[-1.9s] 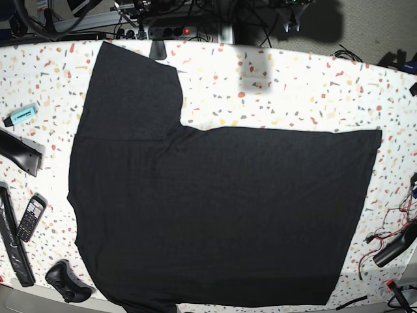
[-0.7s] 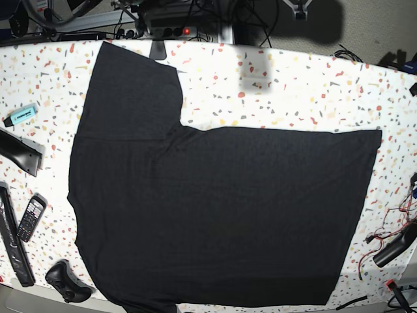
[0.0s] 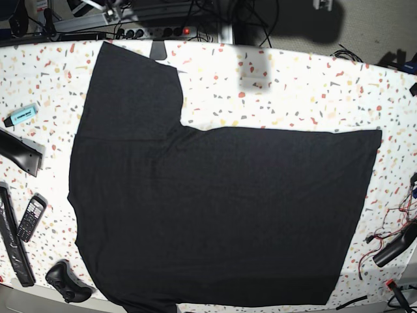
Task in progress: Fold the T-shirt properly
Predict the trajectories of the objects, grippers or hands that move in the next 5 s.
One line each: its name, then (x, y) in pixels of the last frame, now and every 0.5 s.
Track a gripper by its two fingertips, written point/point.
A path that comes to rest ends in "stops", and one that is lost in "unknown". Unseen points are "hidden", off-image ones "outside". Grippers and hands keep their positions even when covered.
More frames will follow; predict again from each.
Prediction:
robot's left gripper: (314, 3)/(305, 2) (347, 14)/(338, 10) (368, 58)/(359, 52) (383, 122)/(375, 113) (367, 136)/(361, 126) (361, 141)/(356, 131) (365, 150)/(360, 141) (360, 151)/(355, 141) (356, 142)/(355, 142) (359, 142)/(358, 141) (350, 142)/(349, 142)
robot's right gripper: (126, 9)/(123, 10) (118, 8)/(116, 10) (95, 54)/(92, 56) (86, 71)/(82, 73) (80, 91)/(76, 94) (78, 87)/(74, 89) (78, 89)/(74, 91) (77, 89)/(74, 91) (73, 91)/(68, 94) (76, 78)/(62, 98) (81, 79)/(70, 96)

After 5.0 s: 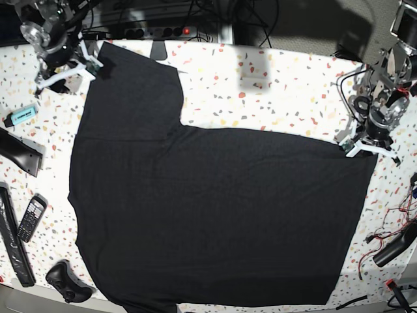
black T-shirt: (205, 202) (206, 203) (205, 202) (205, 202) (206, 202) (206, 203) (206, 201) (206, 198) (207, 186) (208, 167) (208, 157)
robot's left gripper: (350, 142)/(349, 142) (351, 143)/(351, 142) (351, 143)/(351, 142) (351, 143)/(351, 142) (351, 143)/(351, 142) (351, 143)/(351, 142) (351, 143)/(351, 142) (353, 144)/(353, 144) (370, 123)/(369, 122) (375, 98)/(375, 97) (378, 96)/(378, 95)
robot's right gripper: (81, 79)/(70, 96) (93, 86)/(84, 104) (73, 95)/(62, 112) (74, 91)/(63, 107) (87, 87)/(77, 103) (107, 96)/(99, 112) (116, 87)/(113, 95) (106, 99)/(106, 99) (90, 76)/(90, 76) (93, 38)/(93, 39) (89, 31)/(89, 31)

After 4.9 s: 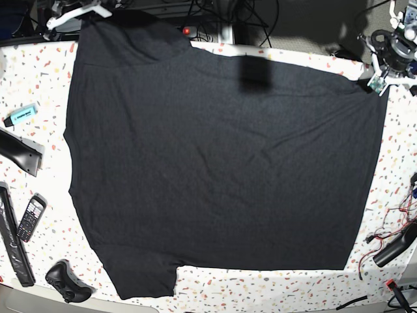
black T-shirt: (208, 156) (208, 158) (207, 177) (207, 185) (206, 193) (205, 196) (205, 195) (205, 195) (205, 195) (206, 186) (208, 174)
robot's left gripper: (376, 91)/(375, 91) (389, 110)/(388, 110) (386, 152)/(386, 151) (384, 162)/(383, 162) (382, 172)/(381, 172) (363, 178)/(362, 177) (383, 186)/(371, 180) (370, 190)/(369, 190) (350, 175)/(350, 175) (344, 151)/(344, 151) (347, 119)/(347, 119)
robot's right gripper: (92, 24)/(91, 24) (71, 74)/(71, 75) (79, 118)/(78, 119) (69, 138)/(68, 138) (66, 162)/(66, 162) (63, 153)/(63, 153) (61, 163)/(50, 167) (60, 170)/(60, 170) (80, 155)/(80, 155) (88, 126)/(88, 126) (79, 99)/(78, 99)

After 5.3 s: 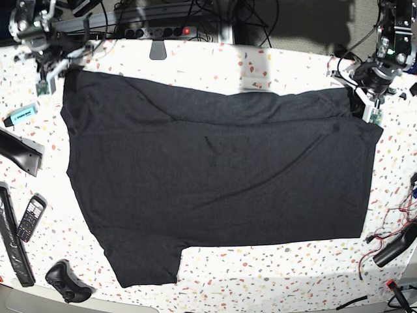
black T-shirt: (208, 169) (208, 169) (208, 167) (206, 154) (203, 140) stops
robot's left gripper: (346, 109)/(346, 109) (346, 110)/(346, 110) (346, 110)/(346, 110) (348, 104)/(348, 104) (355, 95)/(355, 95) (386, 142)/(374, 137) (385, 210)/(374, 208) (365, 226)/(356, 226) (358, 217)/(348, 217) (360, 210)/(350, 210) (346, 205)/(345, 205)
robot's right gripper: (63, 85)/(62, 85) (75, 144)/(74, 144) (82, 100)/(82, 100) (68, 74)/(68, 74) (58, 74)/(57, 74) (29, 120)/(25, 121) (38, 142)/(26, 143) (40, 134)/(28, 135) (42, 126)/(30, 127) stops

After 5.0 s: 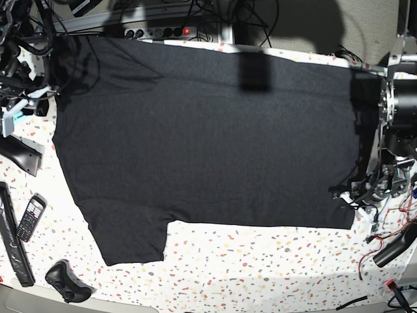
black T-shirt: (203, 140) (203, 140) (203, 140) (203, 140) (203, 140) (203, 140) (203, 142) (204, 144) (204, 143) (205, 136) (211, 123)
robot's left gripper: (346, 205)/(345, 205) (346, 205)/(345, 205) (344, 205)/(344, 205) (338, 206)/(337, 206) (338, 207)/(337, 207) (338, 206)/(337, 206) (338, 206)/(337, 206) (333, 210)/(333, 210) (354, 200)/(353, 200) (351, 200)/(351, 200) (379, 209)/(378, 209)
robot's right gripper: (42, 125)/(30, 126) (35, 153)/(23, 154) (46, 198)/(32, 199) (54, 232)/(42, 231) (78, 211)/(66, 210) (75, 199)/(63, 199) (75, 193)/(73, 193) (82, 218)/(82, 218) (73, 209)/(73, 209) (40, 185)/(39, 185) (32, 167)/(31, 167)

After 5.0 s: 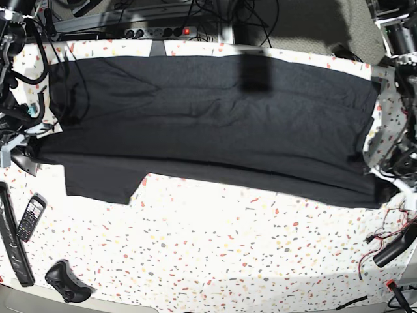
black T-shirt: (211, 123) (210, 119) (208, 115) (207, 112) (207, 111) (207, 110) (207, 110) (207, 110) (208, 109) (211, 107) (213, 106)
robot's left gripper: (379, 209)/(378, 209) (407, 216)/(407, 216) (399, 182)/(398, 182) (397, 152)/(396, 152) (405, 143)/(391, 141) (408, 159)/(394, 158) (395, 162)/(382, 162) stops
robot's right gripper: (32, 167)/(31, 167) (34, 175)/(34, 175) (42, 164)/(41, 165) (45, 142)/(44, 142) (48, 131)/(36, 132) (83, 182)/(73, 182) (90, 203)/(80, 203) (102, 185)/(94, 185) (96, 198)/(95, 198) (129, 160)/(129, 160) (166, 113)/(165, 114)

